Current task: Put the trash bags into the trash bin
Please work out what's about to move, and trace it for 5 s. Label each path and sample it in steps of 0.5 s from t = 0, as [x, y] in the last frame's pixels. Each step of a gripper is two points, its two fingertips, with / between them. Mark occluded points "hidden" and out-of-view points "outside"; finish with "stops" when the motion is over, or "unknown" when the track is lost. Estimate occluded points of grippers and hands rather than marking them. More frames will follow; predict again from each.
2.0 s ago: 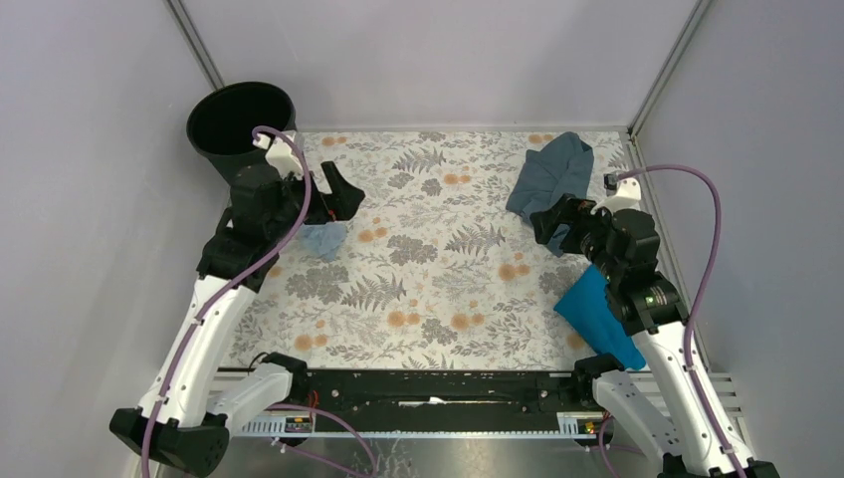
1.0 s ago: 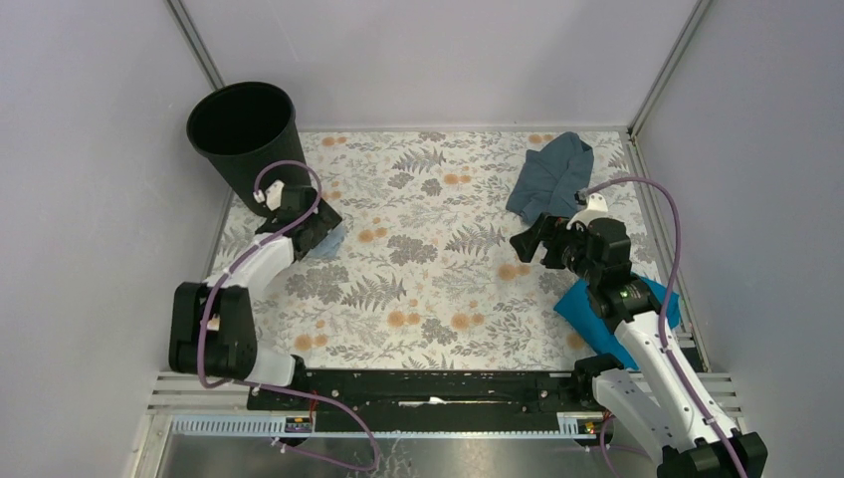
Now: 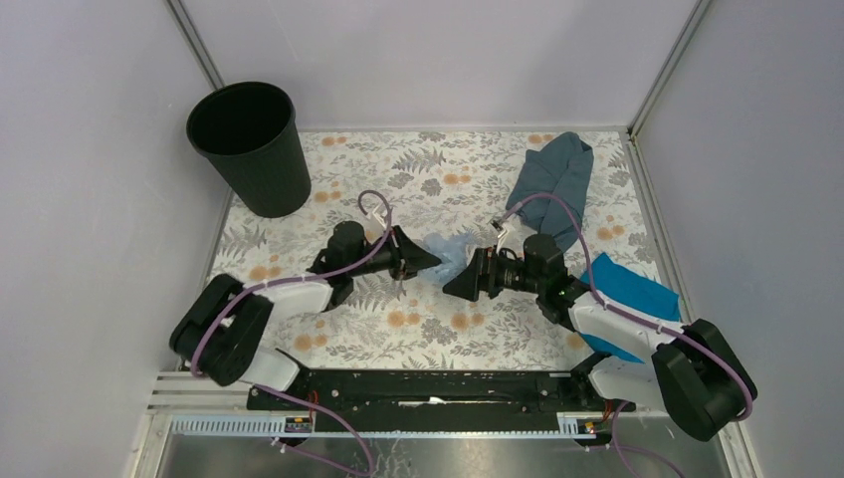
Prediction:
light blue plastic trash bag: [448, 257] [450, 270] [447, 278] [437, 275] [431, 273] [429, 277] [431, 281] [436, 284] [442, 286] [470, 291] [471, 282]
robot's left gripper: [440, 263]/[441, 260] [424, 272]/[428, 265] [431, 290]/[438, 285] [405, 278]/[405, 278] [400, 280]/[400, 280] [400, 287]/[400, 287] [387, 293]/[405, 286] [428, 288]/[432, 287] [426, 291]/[437, 289] [421, 292]/[443, 293] [441, 303]/[451, 304]
robot's right gripper: [444, 287]/[459, 281] [461, 286]/[461, 286] [461, 291]/[461, 291] [489, 288]/[490, 288] [472, 283]/[501, 282] [455, 277]/[466, 278] [464, 280]/[464, 280] [463, 271]/[463, 271] [472, 267]/[472, 267] [475, 250]/[475, 250] [475, 245]/[475, 245]

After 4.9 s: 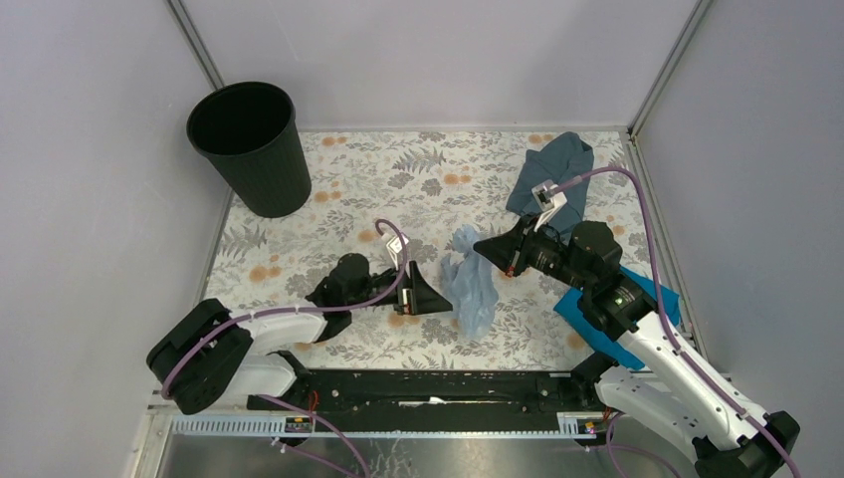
light blue plastic trash bag: [470, 283] [479, 280] [458, 269] [431, 253] [438, 247] [438, 251] [439, 251] [431, 256] [430, 264] [433, 270] [435, 272]
robot's left gripper: [441, 305]/[452, 304] [448, 295]/[468, 296] [446, 288]/[447, 288] [400, 270]/[400, 270] [409, 269]/[409, 269] [412, 263]/[412, 263] [414, 269]/[414, 269] [414, 273]/[414, 273] [417, 288]/[417, 288] [427, 318]/[427, 318] [430, 321]/[430, 321]
robot's right gripper: [475, 244]/[475, 244] [473, 245]/[473, 245] [485, 248]/[485, 248] [492, 252]/[508, 249] [452, 273]/[472, 274] [462, 278]/[462, 278] [466, 232]/[466, 232] [452, 244]/[464, 248] [470, 259]/[495, 272] [487, 234]/[496, 266] [484, 259]/[492, 291]

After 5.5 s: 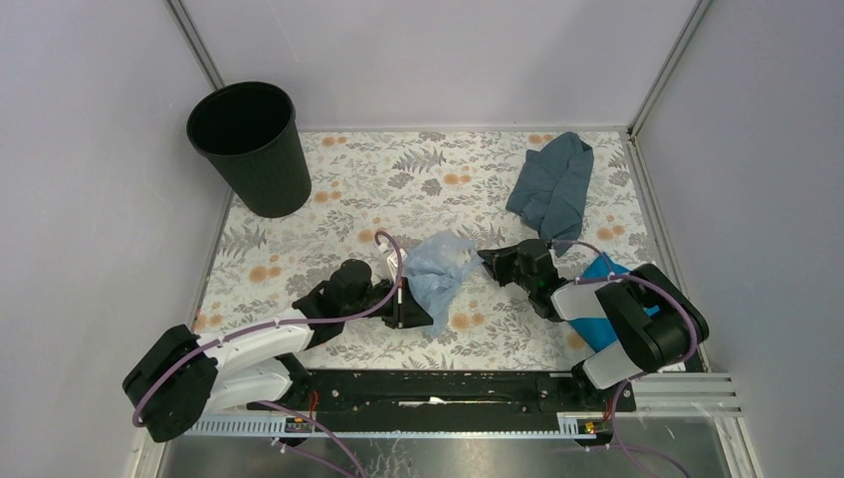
light blue plastic trash bag: [437, 275] [435, 275] [433, 276] [432, 281] [435, 290] [435, 290] [435, 269] [436, 188] [425, 199] [423, 240] [421, 281]
robot's left gripper: [433, 320]/[433, 320] [409, 254]/[429, 260] [430, 268]/[435, 268] [427, 282]/[434, 283] [386, 265]/[416, 265] [362, 308]/[384, 283] [376, 326]/[389, 302] [382, 187]/[382, 187] [403, 216]/[403, 216] [413, 251]/[413, 251] [428, 248]/[428, 248]
robot's right gripper: [481, 250]/[481, 254] [478, 241]/[478, 241] [472, 233]/[472, 233] [472, 218]/[472, 218] [494, 240]/[494, 240] [494, 240]/[494, 240] [492, 244]/[492, 244] [490, 174]/[490, 174] [489, 283]/[489, 283] [489, 238]/[513, 238] [419, 277]/[424, 277]

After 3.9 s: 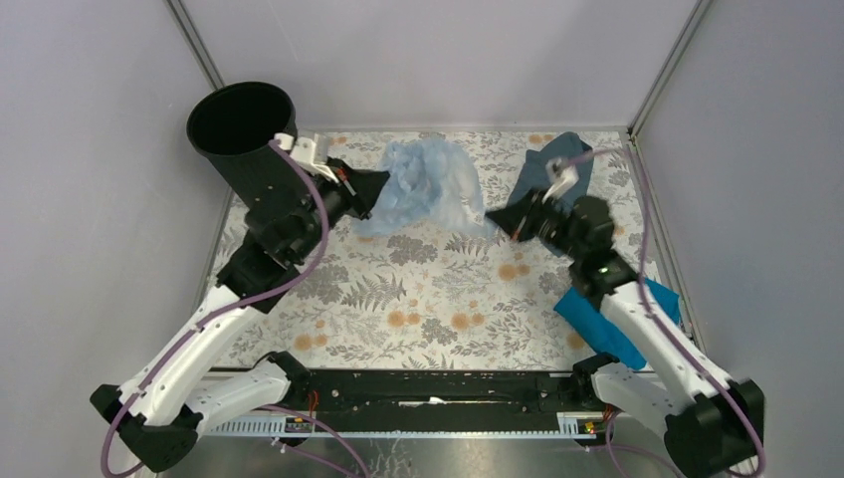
light blue plastic trash bag: [426, 188] [424, 229] [421, 270] [420, 303] [435, 294] [435, 291] [431, 279] [425, 289] [423, 290] [420, 289] [409, 283]
robot's left gripper: [391, 173]/[391, 173] [405, 257]/[405, 257] [422, 249]/[422, 249] [430, 240]/[430, 240] [426, 233]/[426, 233] [447, 232]/[447, 232] [421, 223]/[421, 223] [404, 243]/[404, 243] [402, 247]/[402, 247] [402, 248]/[402, 248] [368, 253]/[397, 249]
robot's right gripper: [487, 211]/[487, 211] [490, 263]/[509, 264] [433, 257]/[440, 257] [422, 265]/[440, 265] [446, 254]/[464, 250] [427, 271]/[432, 272] [439, 251]/[471, 247] [474, 286]/[509, 294] [477, 316]/[504, 342] [462, 313]/[475, 335] [467, 297]/[467, 297]

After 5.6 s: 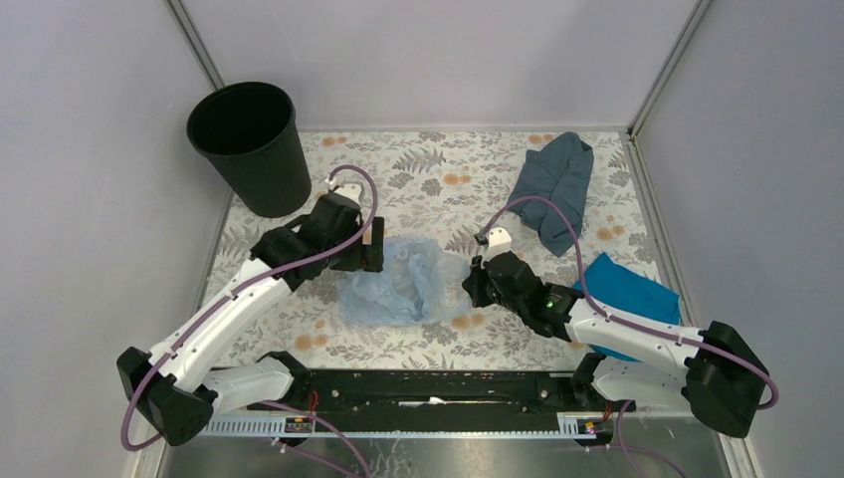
light blue plastic trash bag: [405, 283] [406, 270] [421, 94] [410, 197] [410, 51] [413, 52] [413, 76] [409, 188] [419, 179] [433, 247] [446, 247]
robot's left gripper: [340, 255]/[380, 258] [361, 231]/[361, 231] [361, 98]/[361, 98] [369, 157]/[369, 157] [319, 46]/[319, 46] [385, 136]/[385, 136] [363, 130]/[363, 130] [368, 170]/[368, 170] [420, 188]/[420, 188] [430, 178]/[430, 178] [443, 188]/[443, 188]
robot's right gripper: [464, 283]/[464, 283] [474, 258]/[474, 258] [485, 106]/[485, 106] [465, 186]/[465, 186] [515, 74]/[515, 74] [467, 172]/[467, 172] [479, 134]/[479, 134] [476, 181]/[476, 181] [451, 204]/[451, 204] [437, 211]/[438, 210] [434, 223]/[440, 214]

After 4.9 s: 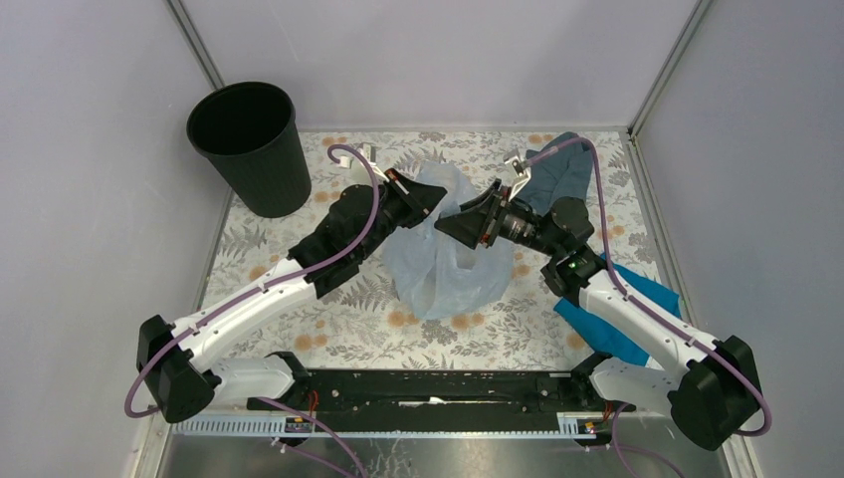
light blue plastic trash bag: [446, 247] [450, 244] [454, 242] [464, 241] [481, 245] [481, 247] [485, 246] [499, 241] [561, 226] [584, 184] [497, 127]
black trash bin: [251, 148] [251, 148] [251, 148] [251, 148] [251, 148] [251, 148] [261, 159] [347, 180] [390, 211] stops
robot's left gripper: [443, 188]/[443, 188] [446, 189]/[446, 189] [403, 185]/[439, 179] [280, 111]/[324, 100] [258, 106]/[298, 100] [273, 117]/[305, 112] [298, 125]/[300, 124] [393, 156]/[396, 157] [435, 197]/[453, 203] [415, 183]/[455, 198] [301, 187]/[344, 178]
robot's right gripper: [435, 222]/[439, 214] [415, 238]/[426, 223] [434, 228]/[434, 228] [458, 230]/[458, 230] [470, 231]/[470, 231] [473, 233]/[473, 233] [476, 231]/[476, 231] [516, 213]/[516, 213] [579, 189]/[579, 189] [552, 124]/[552, 124] [428, 48]/[428, 48]

